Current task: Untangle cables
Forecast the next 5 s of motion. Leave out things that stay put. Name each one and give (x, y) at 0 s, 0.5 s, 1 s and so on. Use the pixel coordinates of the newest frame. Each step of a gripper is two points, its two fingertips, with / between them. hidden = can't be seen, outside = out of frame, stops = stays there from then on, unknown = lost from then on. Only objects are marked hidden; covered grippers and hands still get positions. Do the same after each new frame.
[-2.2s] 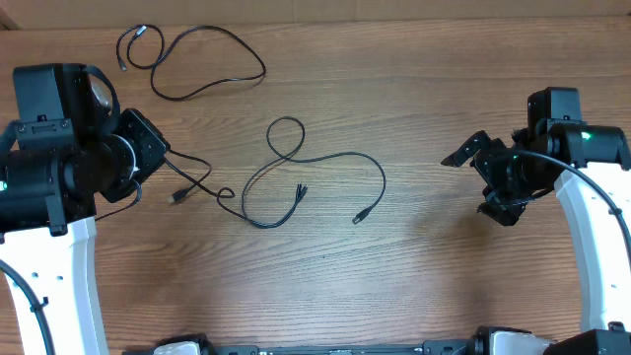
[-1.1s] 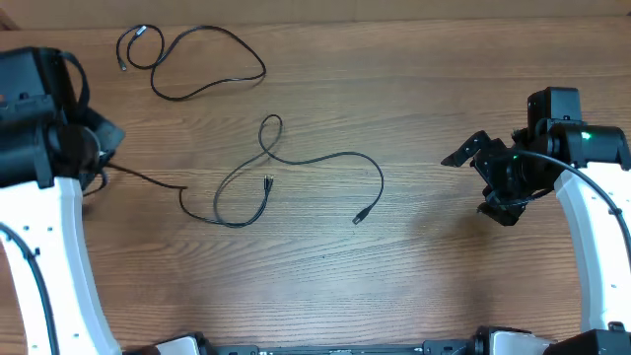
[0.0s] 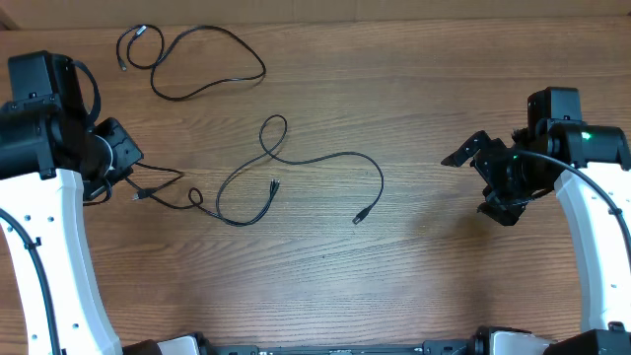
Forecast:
black USB cable: (192, 194) (186, 191) (180, 212) stops
robot's left gripper: (121, 168)/(121, 167) (112, 170)/(112, 170) (101, 172)/(121, 153) (115, 204)/(150, 177) (156, 211)/(161, 208) (124, 130)/(125, 130) (135, 137)/(171, 117) (134, 137)/(172, 117) (125, 141)/(176, 114) (94, 170)/(151, 145) (125, 213)/(173, 197)

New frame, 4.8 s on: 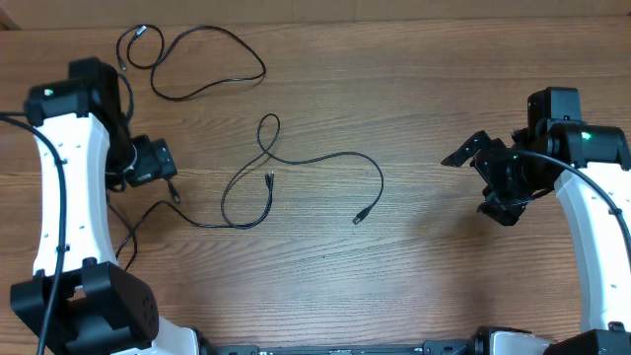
black USB cable: (175, 213) (175, 213) (176, 177) (177, 116) (192, 163) (246, 148) (275, 166) (304, 183) (302, 183) (291, 179) (317, 196)
thin black USB cable: (290, 170) (290, 170) (290, 158) (289, 139) (294, 151) (317, 158) (325, 165) (333, 173) (333, 176) (328, 168) (341, 181)
robot's left gripper: (112, 199)/(166, 179) (145, 213)/(190, 202) (171, 212)/(171, 212) (146, 68)/(146, 68) (151, 76)/(151, 76) (227, 88)/(227, 88) (290, 120)/(290, 120) (310, 134)/(310, 135) (305, 131)/(305, 131) (293, 122)/(294, 122) (331, 149)/(331, 150)
robot's right gripper: (445, 166)/(478, 206) (445, 166)/(478, 206) (445, 166)/(478, 206) (445, 166)/(478, 206) (445, 166)/(478, 206) (446, 162)/(478, 202) (401, 125)/(420, 161) (331, 134)/(351, 164) (339, 158)/(339, 158) (337, 134)/(363, 164) (321, 140)/(342, 165)

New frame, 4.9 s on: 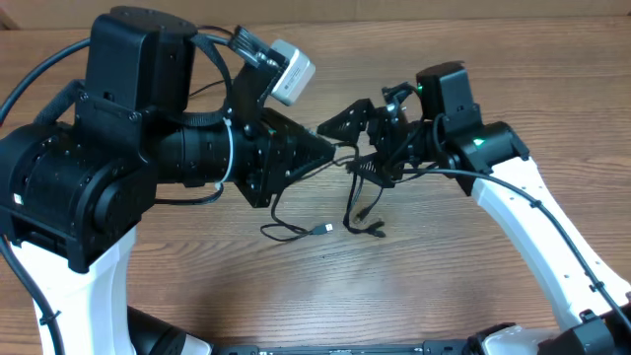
black USB cable: (317, 195) (315, 197) (279, 188) (242, 179) (199, 155) (132, 144) (65, 133) (48, 150) (53, 162) (64, 163) (73, 156)
thin black USB cable: (341, 181) (341, 181) (373, 164) (404, 146) (404, 146) (399, 149) (395, 152) stops
robot's left gripper: (330, 149)/(330, 149) (331, 150)/(332, 150) (274, 113)/(275, 113) (190, 88)/(191, 87) (145, 45)/(145, 45) outside outside outside (25, 131)/(25, 131) (8, 156)/(8, 156) (28, 184)/(51, 163)
robot's right gripper: (324, 132)/(349, 164) (330, 155)/(334, 159) (384, 164)/(384, 164) (428, 170)/(428, 170) (407, 157)/(442, 192) stops

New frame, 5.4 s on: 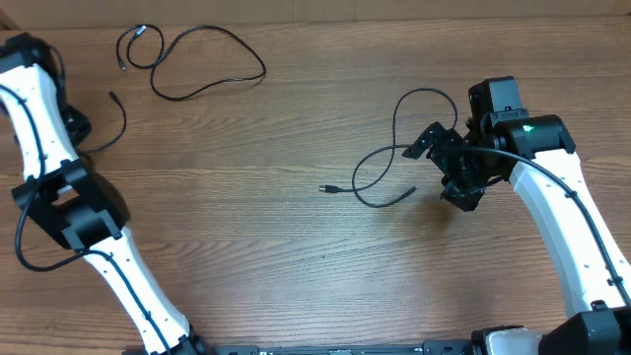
black USB cable: (71, 153) (64, 150) (44, 148) (42, 158) (42, 158) (42, 158) (42, 158) (42, 158) (42, 158) (42, 158) (50, 143)
robot's left gripper: (48, 165)/(73, 147) (100, 152)/(124, 140) (95, 122)/(121, 106) (106, 122)/(133, 103) (6, 162)/(39, 116) (1, 232)/(22, 181) (37, 246)/(52, 200) (35, 249)/(47, 205) (35, 244)/(50, 201) (43, 244)/(57, 210) (58, 219)/(58, 219)

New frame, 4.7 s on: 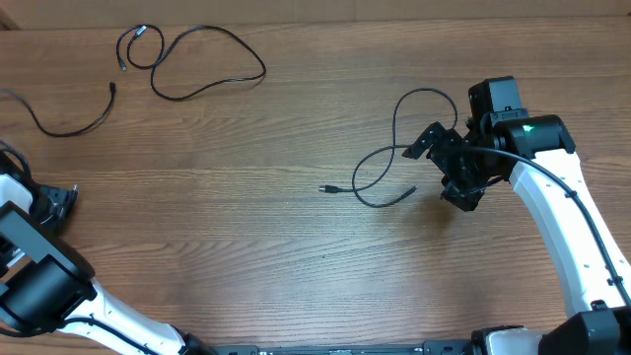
black USB cable: (42, 158) (56, 134) (61, 124) stops
thin black USB cable: (394, 153) (394, 153) (394, 153) (394, 153) (394, 153) (394, 153) (394, 153) (392, 154) (370, 161) (339, 167) (348, 167)
robot's left gripper: (49, 240)/(61, 210) (85, 195)/(85, 195) (115, 184)/(105, 150) (103, 135)/(120, 97) (248, 139)/(289, 134) (312, 150)/(355, 159) (340, 173)/(377, 185) (334, 180)/(359, 188) (313, 195)/(313, 195) (274, 193)/(275, 193) (303, 183)/(307, 184)
robot's right gripper: (407, 157)/(442, 193) (407, 157)/(442, 192) (407, 157)/(442, 192) (407, 157)/(442, 192) (407, 157)/(442, 192) (471, 159)/(498, 203) (486, 162)/(510, 208) stops

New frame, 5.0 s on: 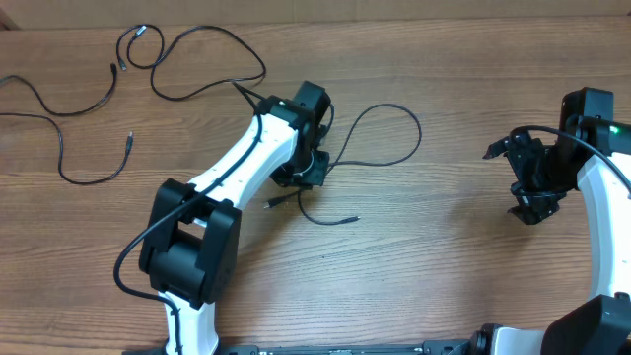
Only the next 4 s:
thin black USB cable: (348, 167) (348, 167) (347, 167) (347, 167) (343, 163) (337, 159) (332, 166) stops
robot's left gripper: (303, 183)/(307, 184) (287, 181)/(311, 188) (285, 189)/(307, 197) (292, 191)/(295, 192) (302, 200)/(302, 200) (292, 153)/(292, 153) (281, 183)/(281, 184) (273, 212)/(288, 213) (279, 214)/(299, 217)

